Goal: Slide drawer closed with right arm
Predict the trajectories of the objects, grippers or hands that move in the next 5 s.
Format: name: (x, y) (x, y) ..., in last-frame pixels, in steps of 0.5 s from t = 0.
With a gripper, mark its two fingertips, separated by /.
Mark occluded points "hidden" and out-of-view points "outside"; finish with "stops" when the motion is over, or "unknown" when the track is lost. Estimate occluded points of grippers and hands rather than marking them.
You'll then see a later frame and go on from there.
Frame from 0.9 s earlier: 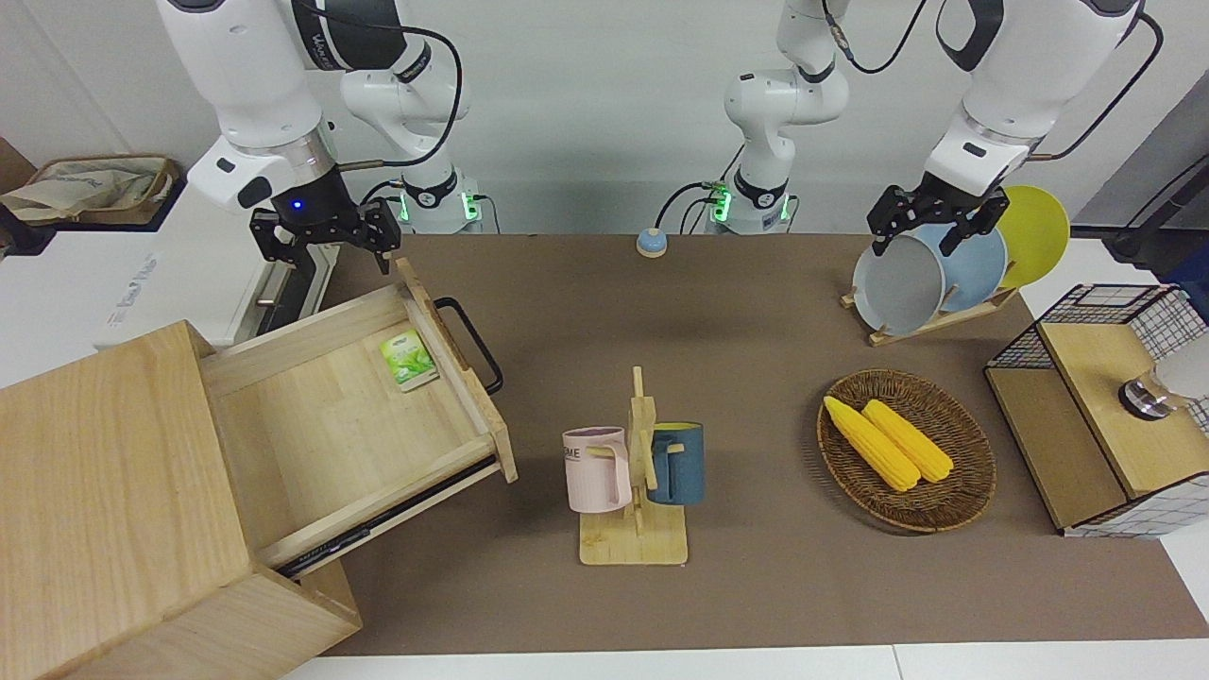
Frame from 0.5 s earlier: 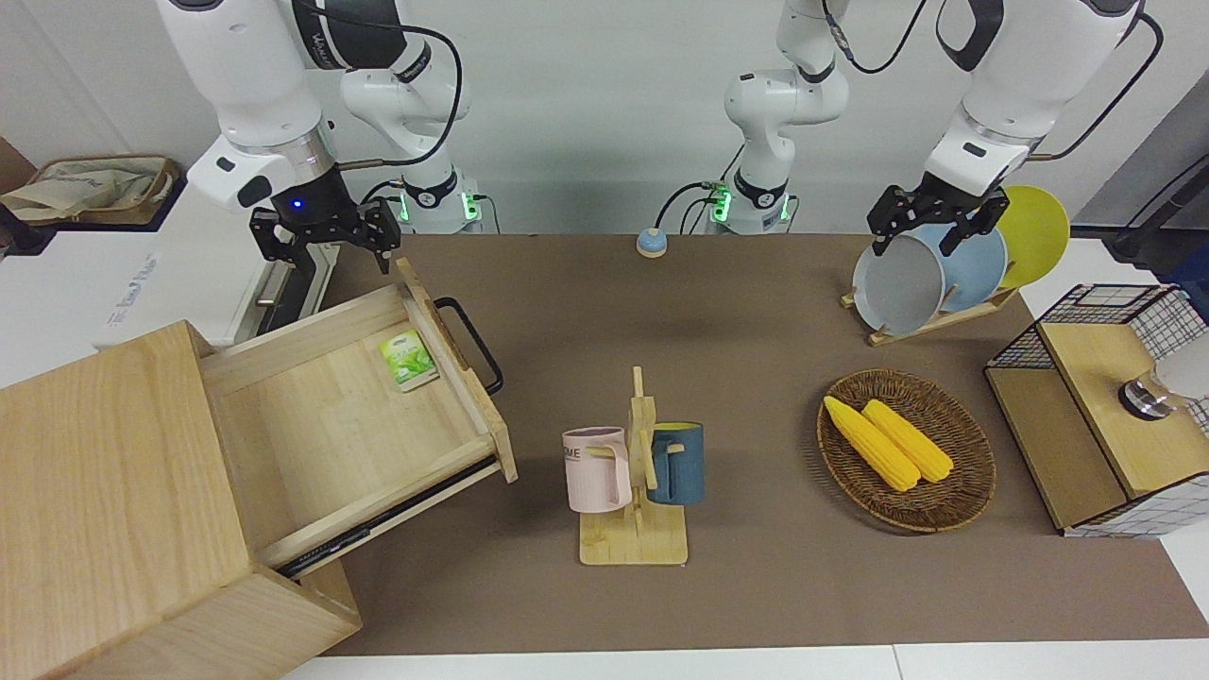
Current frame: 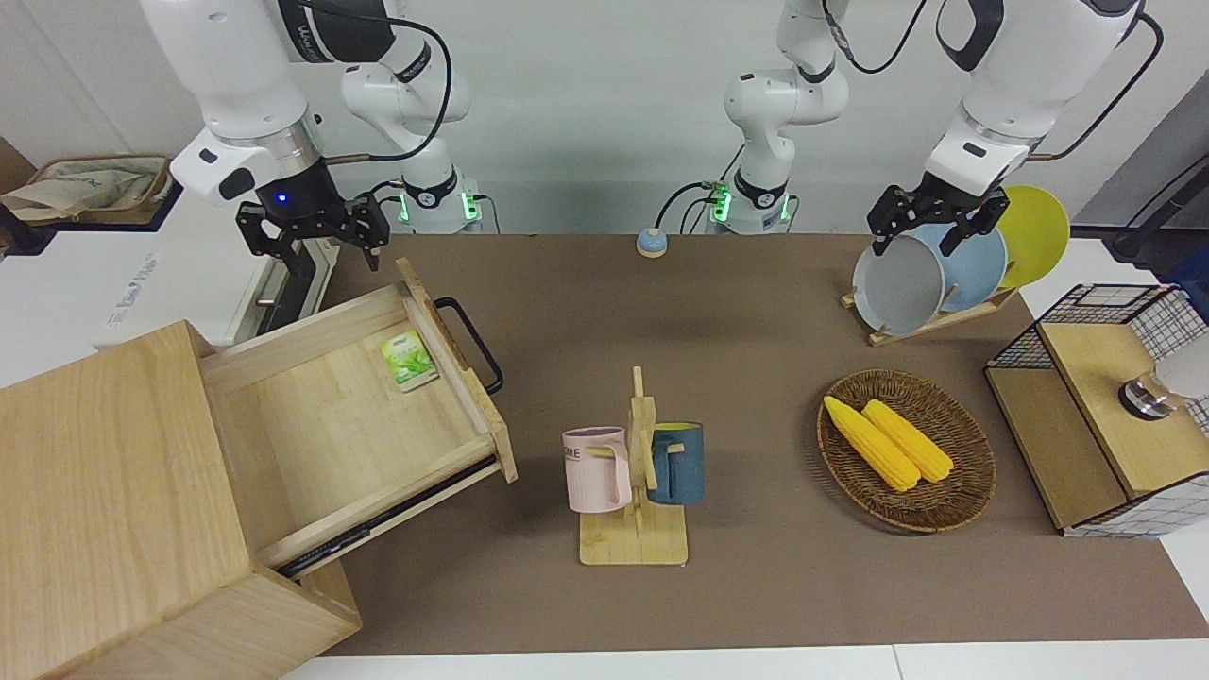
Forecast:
robot's right gripper: (301, 272)/(372, 266) (316, 267)/(386, 260) (322, 265)/(379, 259) (350, 258)/(351, 258) (349, 230)/(350, 229) (460, 205)/(461, 205) (527, 245)/(528, 245) (539, 283)/(539, 284) (536, 325)/(536, 325) (519, 350)/(519, 351) (497, 364)/(498, 364)

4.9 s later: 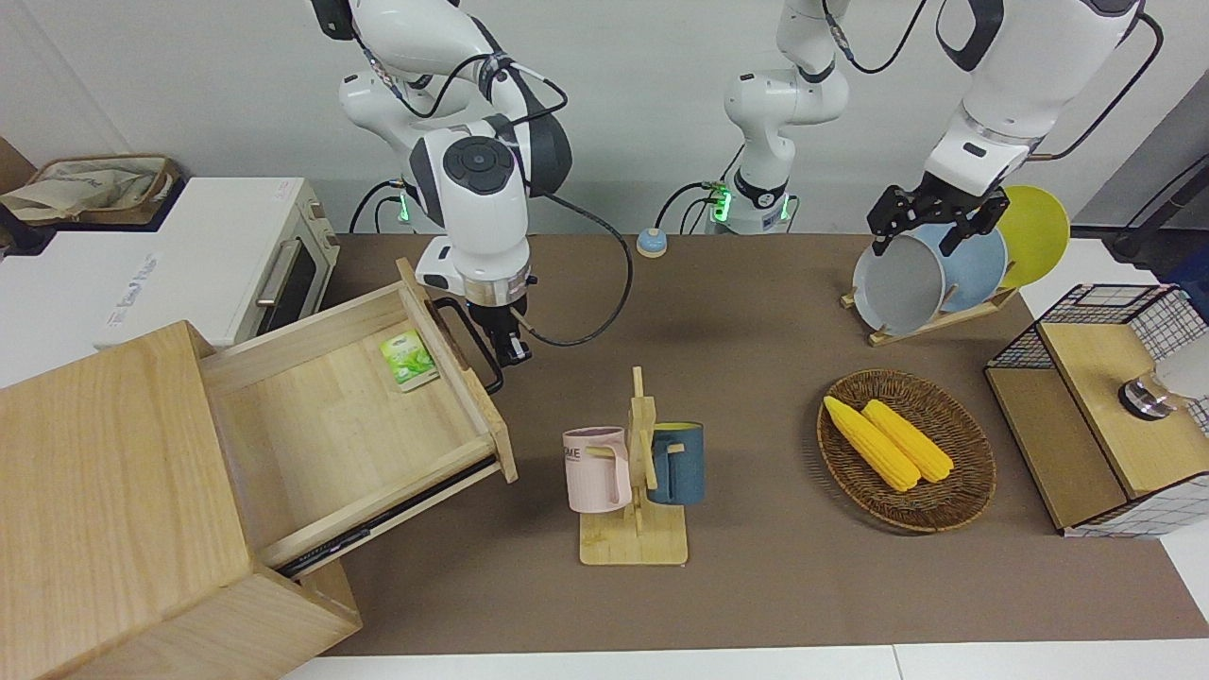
wooden drawer with black handle: (346, 416) (324, 426) (283, 444) (244, 461) (213, 474) (184, 487) (162, 498) (144, 506) stops
small green packet: (408, 359) (386, 369) (345, 387) (303, 404) (270, 419) (251, 429) hidden hidden hidden hidden hidden
robot's right gripper: (506, 360)/(506, 361) (484, 374)/(484, 374) (441, 396)/(441, 396) (396, 416)/(396, 416) (352, 428)/(352, 429) (322, 434)/(322, 435) (308, 437)/(308, 437) (308, 436)/(308, 437) (315, 436)/(316, 436) (381, 385)/(382, 386) (375, 310)/(376, 310)

